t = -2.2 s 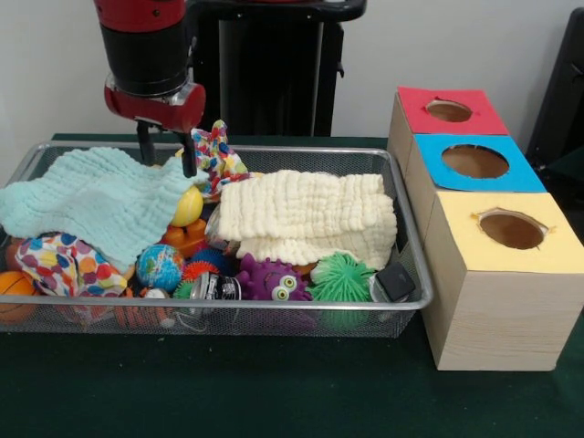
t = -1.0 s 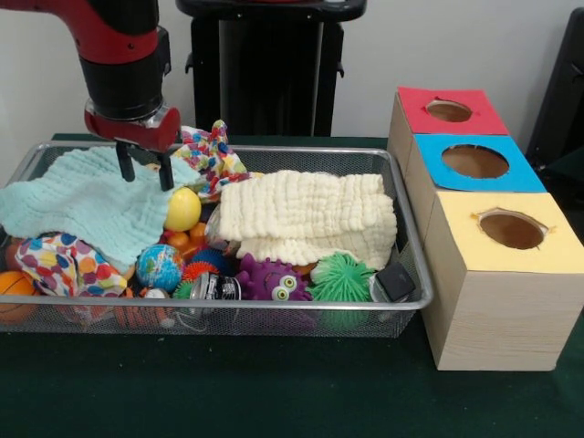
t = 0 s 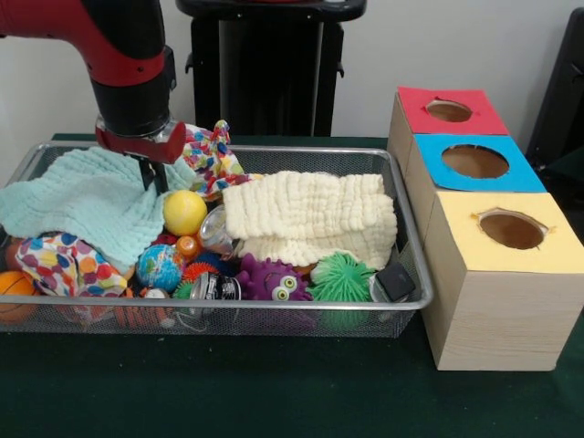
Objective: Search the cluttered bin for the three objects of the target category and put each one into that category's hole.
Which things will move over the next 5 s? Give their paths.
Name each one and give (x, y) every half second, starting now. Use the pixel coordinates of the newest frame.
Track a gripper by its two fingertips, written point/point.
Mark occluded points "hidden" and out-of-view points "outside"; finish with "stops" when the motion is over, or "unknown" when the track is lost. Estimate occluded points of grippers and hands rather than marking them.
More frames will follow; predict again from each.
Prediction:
mint green cloth: (96, 201) (96, 202) (104, 202) (140, 195) (205, 178) (268, 179) (288, 182) (283, 180) (279, 179) (296, 183) (330, 185)
gripper: (152, 194)/(152, 194) (152, 194)/(152, 194) (147, 177)/(147, 177) (178, 144)/(178, 144) (233, 106)/(233, 106) (289, 82)/(289, 82) (308, 73)/(308, 73) (294, 72)/(294, 72) (292, 73)/(292, 73) (321, 82)/(321, 82) (352, 82)/(343, 81)

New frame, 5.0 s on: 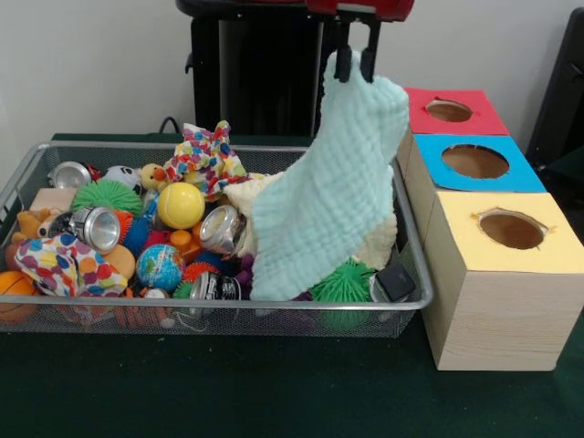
mint green cloth: (330, 185) (328, 240) stops
gripper: (352, 82)/(343, 81) (357, 82)/(318, 77) (348, 84)/(309, 79) (288, 94)/(251, 88) (207, 104)/(173, 95) (166, 122)/(136, 113) (165, 156)/(136, 148) (181, 181)/(153, 174) (196, 194)/(169, 188) (194, 203)/(167, 198) (194, 202)/(167, 197)

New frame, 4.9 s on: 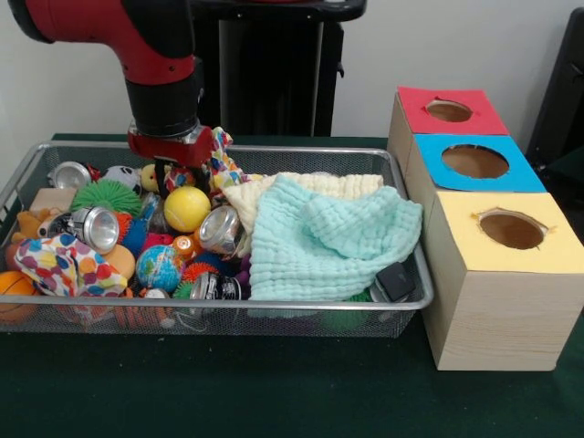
crushed clear plastic bottle: (158, 213) (158, 211) (158, 209) (158, 209) (158, 209) (156, 204) (148, 195) (148, 195) (150, 197) (146, 194) (152, 194)
gripper: (193, 204)/(167, 199) (191, 194)/(164, 190) (179, 186)/(150, 181) (159, 192)/(129, 186) (155, 202)/(125, 196) (169, 208)/(140, 202) (155, 208)/(127, 201) (137, 198)/(110, 190) (137, 197)/(110, 188) (146, 209)/(119, 201) (162, 208)/(136, 201)

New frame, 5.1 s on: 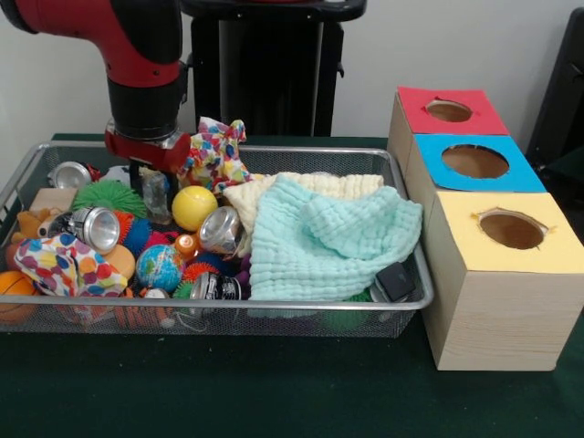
colorful polka-dot cloth: (214, 158) (217, 155) (221, 154) (226, 152) (222, 151) stops
gripper: (164, 208)/(138, 201) (168, 207)/(142, 200) (163, 208)/(163, 208) (171, 209)/(171, 209) (159, 189)/(159, 189) (153, 142)/(153, 142) (164, 143)/(154, 140) (181, 151)/(152, 142) (183, 154)/(154, 145) (184, 158)/(157, 148) (175, 160)/(153, 147)

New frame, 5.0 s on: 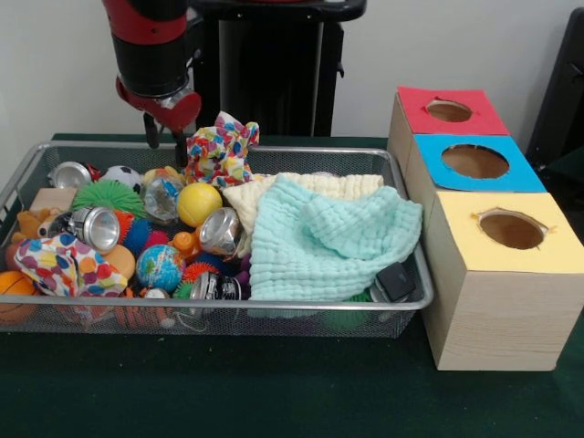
crushed clear plastic bottle: (164, 198) (164, 200) (160, 208) (164, 206) (172, 199) (181, 197) (186, 195) (188, 194) (188, 194) (197, 171) (202, 146)
yellow tennis ball: (199, 204) (198, 205) (195, 207) (200, 204) (208, 200) (214, 199) (218, 199) (219, 198) (220, 198) (226, 190) (208, 195)
colorful polka-dot cloth: (220, 151) (219, 152) (216, 154) (215, 154) (226, 149) (233, 146) stops
gripper: (172, 162)/(151, 148) (155, 173)/(137, 158) (141, 201)/(125, 185) (135, 225)/(122, 209) (165, 220)/(153, 204) (177, 219)/(165, 203) (174, 217)/(166, 204) (173, 212)/(168, 205) (172, 211)/(167, 204) (179, 185)/(174, 178) (181, 158)/(176, 150)

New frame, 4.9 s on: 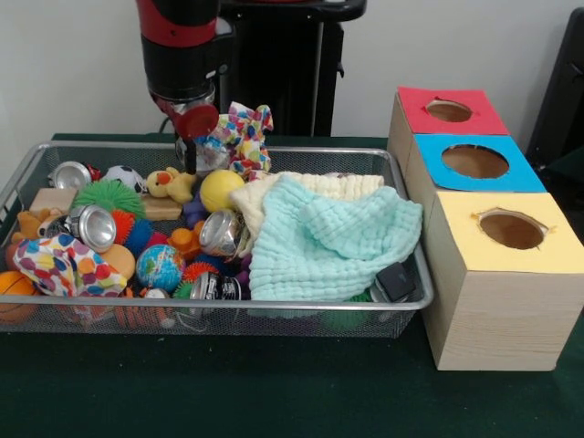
crushed clear plastic bottle: (203, 152) (197, 131) (203, 102) (243, 71) (288, 52) (337, 43) (378, 59) (405, 81) (421, 98) (431, 109) (455, 120)
yellow tennis ball: (223, 192) (172, 202) (162, 212) stops
gripper: (184, 167)/(178, 160) (176, 146)/(170, 139) (179, 122)/(172, 115) (213, 91)/(204, 84) (259, 73)/(248, 66) (311, 63)/(300, 56) (346, 78)/(335, 71) (374, 100)/(365, 92) (388, 117)/(378, 109) (397, 128)/(388, 119) (421, 137)/(412, 129)

